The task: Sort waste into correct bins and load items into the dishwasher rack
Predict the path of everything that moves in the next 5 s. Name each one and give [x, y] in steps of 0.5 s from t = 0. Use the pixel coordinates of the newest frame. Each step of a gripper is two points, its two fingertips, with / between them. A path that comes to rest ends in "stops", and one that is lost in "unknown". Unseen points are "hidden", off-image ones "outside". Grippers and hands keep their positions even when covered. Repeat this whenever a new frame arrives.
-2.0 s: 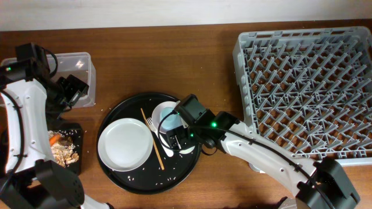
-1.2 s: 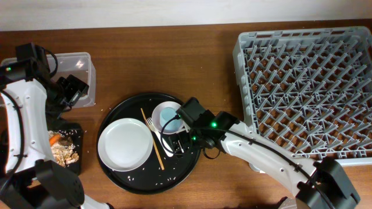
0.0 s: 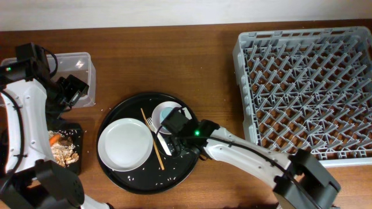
white cup: hidden [184, 142] [183, 136] [271, 93] [344, 107] [330, 111] [327, 111] stops
light blue cup: [170, 118] [170, 118] hidden [169, 118] [169, 118] [169, 118] [169, 118] [169, 118] [204, 108] [289, 80] [317, 79]
robot's right gripper: [173, 144]/[198, 132] [174, 139]/[193, 129] [174, 130]/[191, 123] [265, 79]/[282, 83] [344, 93]/[361, 106] [293, 76]/[321, 89] [153, 122]/[177, 109] [156, 117]/[177, 108] [164, 118]/[179, 113] [267, 61]/[287, 66] [313, 55]/[336, 66]

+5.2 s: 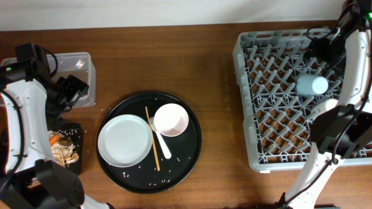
light blue cup: [312, 85] [304, 86] [304, 86] [304, 86] [304, 86] [304, 86] [304, 86] [304, 86] hidden hidden [302, 85]
pale pink bowl: [171, 120] [171, 120] [171, 120] [171, 120] [171, 120] [171, 119] [203, 109] [246, 98] [292, 99] [283, 103] [277, 106]
robot's right gripper: [308, 61]/[335, 73] [259, 57]/[285, 66] [151, 111]/[174, 101] [152, 127]/[170, 122] [158, 133]/[172, 128] [161, 133]/[168, 130] [164, 129]/[164, 129] [231, 89]/[231, 89] [285, 94]/[286, 94] [287, 94]/[287, 94] [283, 98]/[283, 98]

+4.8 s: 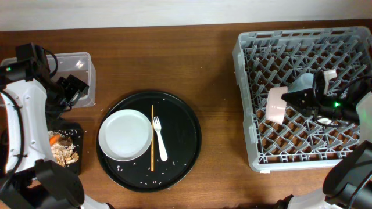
pale pink bowl: [277, 105] [278, 106] [282, 106] [279, 102] [280, 102] [291, 121] stops
light grey plate: [126, 135] [126, 135] [126, 135] [126, 135] [126, 135] [126, 135] [126, 135] [126, 135] [126, 135] [126, 138] [126, 143]
robot's right gripper: [283, 97]/[283, 97] [283, 98]/[283, 98] [283, 96]/[283, 96] [270, 93]/[270, 93] [284, 96]/[284, 96] [319, 99]/[335, 117] [229, 90]/[248, 89] [159, 126]/[174, 120] [154, 141]/[167, 136] [159, 143]/[169, 139] [165, 138]/[170, 136]

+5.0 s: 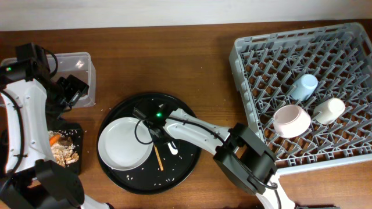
white plastic fork: [164, 135] [172, 130] [201, 107] [250, 71] [253, 84] [252, 89] stops
light grey plate: [126, 143] [128, 141] [128, 139] [128, 139] [128, 139] [128, 139] [128, 140] [128, 140] [128, 141] [136, 128] [204, 74]
robot's right gripper: [165, 138]/[170, 136] [172, 136]/[173, 136] [200, 101]/[201, 101] [259, 67]/[261, 67] [251, 75]/[264, 74] [176, 98]/[190, 95] [147, 129]/[155, 127] [150, 133]/[156, 131] [153, 133]/[154, 133] [158, 127]/[158, 127] [228, 70]/[228, 70]

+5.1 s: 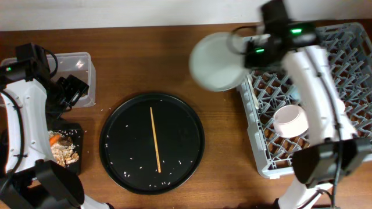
light grey plate: [220, 62] [252, 58] [284, 55] [273, 53] [272, 59] [272, 64] stops
wooden chopstick: [155, 140] [155, 140] [155, 140] [155, 140] [155, 140] [155, 140] [157, 139] [162, 137] [186, 120] [261, 69] [255, 89]
robot's right gripper: [254, 64]/[254, 64] [312, 55]/[312, 55] [311, 55]/[311, 55] [300, 52]/[300, 52] [302, 53]/[302, 52] [253, 52]/[283, 51] [154, 117]/[169, 112] [154, 136]/[161, 134] [170, 116]/[170, 116] [261, 62]/[261, 62] [254, 75]/[270, 75]

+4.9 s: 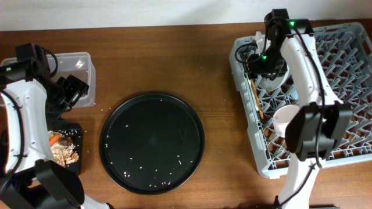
robot's left gripper: [67, 120]/[86, 94] [67, 120]/[86, 94] [67, 120]/[86, 94] [67, 120]/[86, 94] [67, 120]/[86, 94] [67, 120]/[86, 94] [67, 120]/[86, 94] [67, 120]/[86, 94] [71, 113]/[100, 97] [98, 126]/[128, 125] [97, 133]/[127, 131]
robot's right gripper: [249, 77]/[264, 76] [234, 111]/[264, 105] [235, 124]/[269, 122] [264, 122]/[296, 119] [264, 122]/[298, 115] [266, 121]/[301, 115] [255, 129]/[285, 124] stops

